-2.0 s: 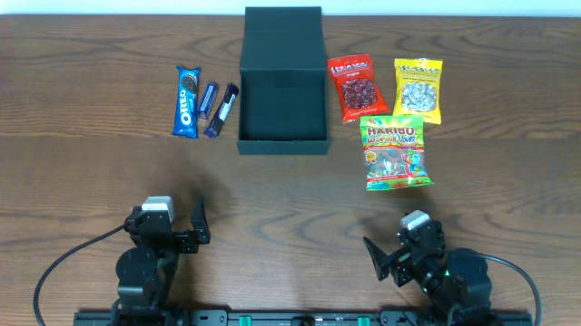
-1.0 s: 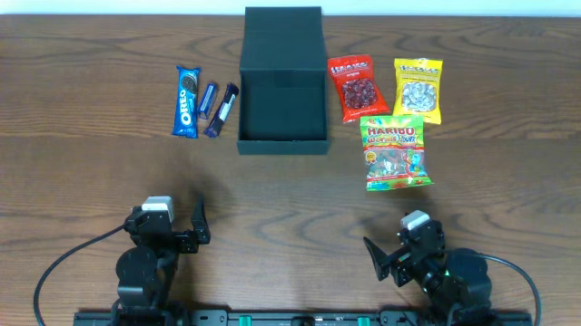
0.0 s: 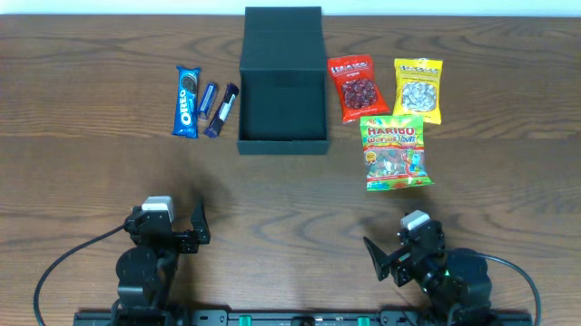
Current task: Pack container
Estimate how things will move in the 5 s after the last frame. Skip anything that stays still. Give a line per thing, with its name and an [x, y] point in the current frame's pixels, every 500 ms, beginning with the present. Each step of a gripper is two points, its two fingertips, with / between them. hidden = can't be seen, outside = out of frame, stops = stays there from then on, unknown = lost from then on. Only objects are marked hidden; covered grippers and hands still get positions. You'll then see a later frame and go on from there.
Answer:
green Haribo candy bag: [395, 152] [395, 152] [395, 152] [395, 152] [395, 152] [395, 152] [395, 152] [402, 142] [392, 155] [349, 115] [306, 78]
right gripper: [364, 237]/[406, 214] [367, 230]/[412, 209] [376, 211]/[423, 195] [377, 190]/[425, 180] [370, 174]/[418, 168] [367, 161]/[413, 159] [377, 165]/[416, 163] [389, 158]/[405, 158] [384, 169]/[399, 169] [350, 140]/[365, 138] [305, 102]/[321, 101]

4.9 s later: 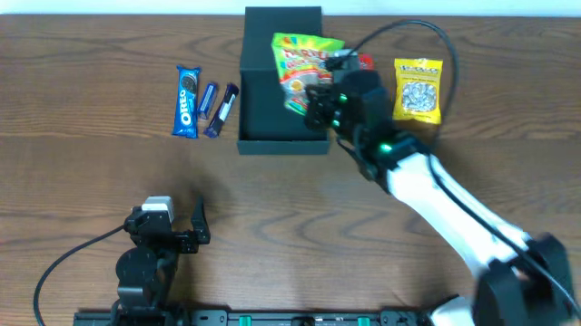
green Haribo candy bag: [309, 74] [294, 94] [295, 110] stops
left gripper: [151, 199]/[201, 197] [151, 199]/[201, 197] [151, 199]/[201, 197] [151, 199]/[201, 197] [151, 199]/[201, 197] [153, 191]/[202, 191] [149, 168]/[199, 169] [152, 133]/[199, 133] [154, 97]/[200, 98] [160, 78]/[202, 78] [167, 82]/[204, 80]
right gripper: [309, 100]/[324, 98] [293, 114]/[307, 111] [289, 117]/[305, 114] [281, 98]/[317, 95] [300, 125]/[340, 120] [304, 137]/[344, 131] [301, 117]/[342, 111] [313, 107]/[354, 104] [325, 98]/[367, 96] [332, 92]/[374, 91] [332, 93]/[374, 92]

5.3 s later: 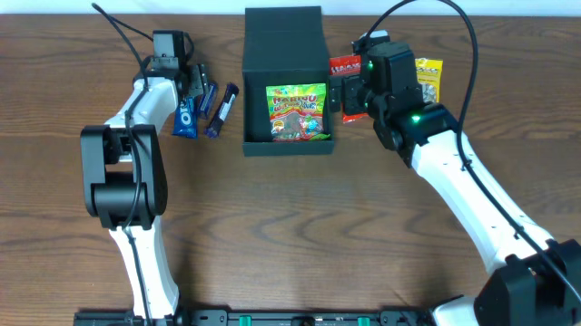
blue Oreo pack: [186, 101] [187, 101] [187, 101] [186, 100] [204, 92] [252, 101] [263, 108] stops
left gripper: [171, 82]/[202, 81] [174, 83]/[199, 82] [177, 84]/[197, 83] [177, 82]/[195, 81] [196, 73]/[215, 73] [245, 79]/[265, 82] [256, 85]/[277, 89] [244, 77]/[270, 81] [226, 61]/[258, 67] stops
right gripper: [332, 93]/[374, 92] [333, 94]/[374, 94] [333, 96]/[375, 95] [352, 90]/[394, 91] [366, 88]/[407, 89] [372, 93]/[413, 95] [374, 98]/[414, 99] [375, 93]/[416, 96] [386, 84]/[424, 90] [402, 90]/[433, 95] [404, 94]/[426, 98]

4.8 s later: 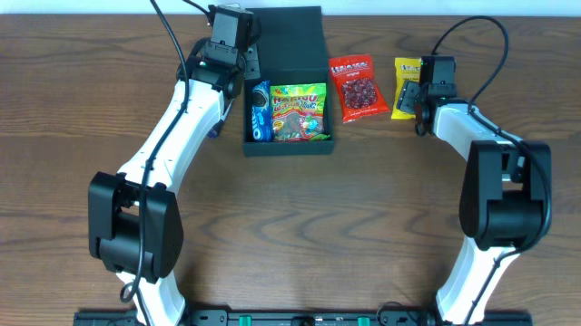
yellow Hacks candy bag: [417, 90] [420, 82] [406, 35] [326, 46] [289, 79] [291, 100] stops
left gripper: [222, 61]/[253, 66] [222, 61]/[253, 66] [181, 36]/[222, 37] [139, 29]/[183, 26] [126, 29]/[169, 25] [124, 29]/[168, 25] [124, 30]/[168, 27] [126, 30]/[172, 27] stops
right gripper: [402, 95]/[429, 100] [406, 92]/[420, 96] [400, 61]/[414, 63] [341, 67]/[350, 59] [306, 88]/[306, 75] [303, 96]/[293, 77] [343, 74]/[329, 44] [353, 83]/[369, 69] [346, 93]/[376, 89] [350, 100]/[371, 96] [356, 98]/[368, 95]

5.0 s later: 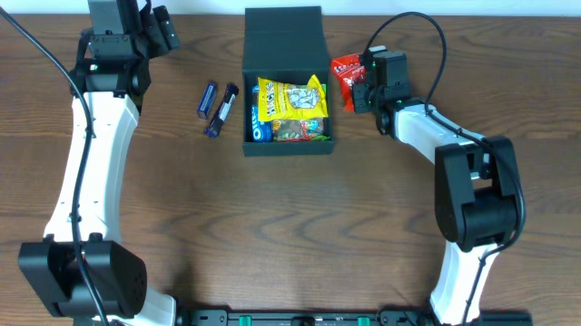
red Hacks candy bag: [358, 81] [358, 51] [312, 78] [292, 107] [290, 120] stops
left gripper: [127, 30]/[173, 27] [127, 29]/[173, 27] [126, 27]/[172, 24] [126, 26]/[172, 24] [126, 26]/[172, 24] [125, 26]/[171, 24] [125, 26]/[171, 24] [125, 26]/[171, 24] [123, 26]/[169, 23] [119, 24]/[164, 21] [117, 24]/[163, 21]
right gripper: [356, 98]/[368, 95] [358, 75]/[369, 71] [323, 89]/[328, 81] [300, 109]/[304, 100] [310, 99]/[292, 80] [301, 110]/[285, 93] [296, 116]/[286, 104] [297, 121]/[291, 113] [293, 120]/[288, 113] [282, 118]/[277, 110] [282, 125]/[277, 118]

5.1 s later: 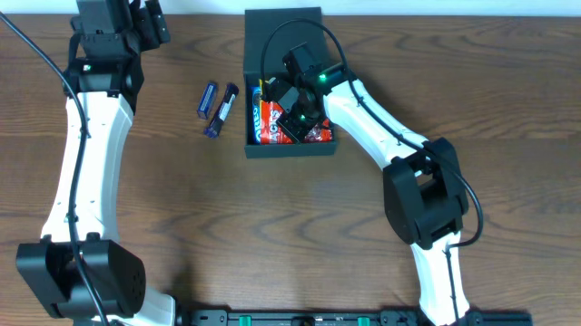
left gripper: [117, 24]/[163, 21] [117, 24]/[163, 22] [118, 26]/[163, 23] [120, 31]/[166, 29] [142, 51]/[183, 51] [177, 79]/[211, 84] [192, 93]/[215, 99] [195, 94]/[211, 98] [214, 93]/[228, 97] [236, 91]/[250, 95] [258, 90]/[271, 93]
right gripper: [283, 128]/[278, 120] [290, 122]/[285, 115] [296, 121]/[291, 113] [299, 110]/[294, 102] [318, 97]/[307, 83] [346, 87]/[328, 65] [352, 85]/[331, 62] [364, 80]/[344, 57] [377, 77]/[359, 55] [392, 75]/[375, 53] [406, 72]/[391, 52]

